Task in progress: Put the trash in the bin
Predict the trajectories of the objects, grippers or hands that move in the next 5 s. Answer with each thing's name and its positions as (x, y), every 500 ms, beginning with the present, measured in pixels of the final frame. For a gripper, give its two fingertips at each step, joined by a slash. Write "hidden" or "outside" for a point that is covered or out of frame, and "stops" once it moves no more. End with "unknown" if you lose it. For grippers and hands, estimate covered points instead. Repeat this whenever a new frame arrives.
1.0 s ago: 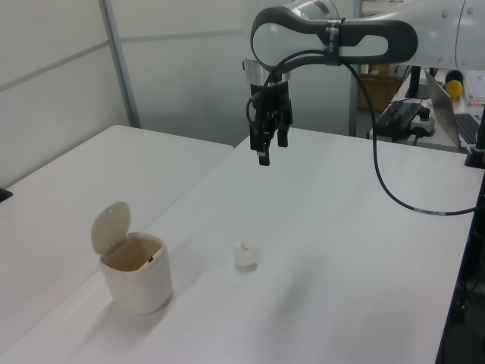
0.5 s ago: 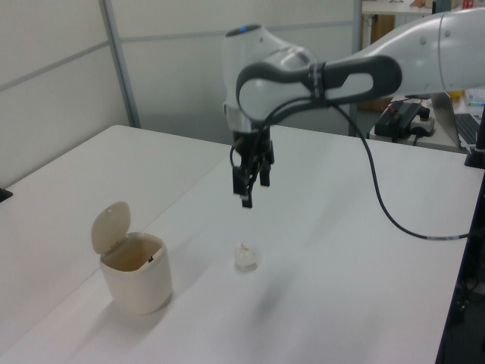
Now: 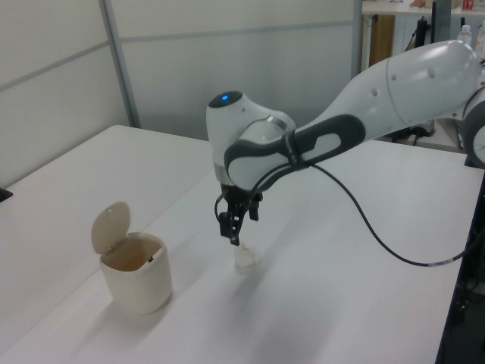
crumpled white paper ball: (245, 256) (245, 256) (246, 254) (234, 233) (200, 205) (165, 224) (150, 240) hidden hidden hidden hidden
gripper: (254, 221)/(236, 244) (256, 238)/(240, 263) (254, 248)/(242, 269) (238, 240)/(232, 247) (199, 201)/(199, 201) (150, 235)/(149, 235) (153, 237)/(137, 244) (166, 227)/(134, 243) (225, 207)/(200, 230) (278, 166)/(258, 189) (308, 140)/(291, 159)

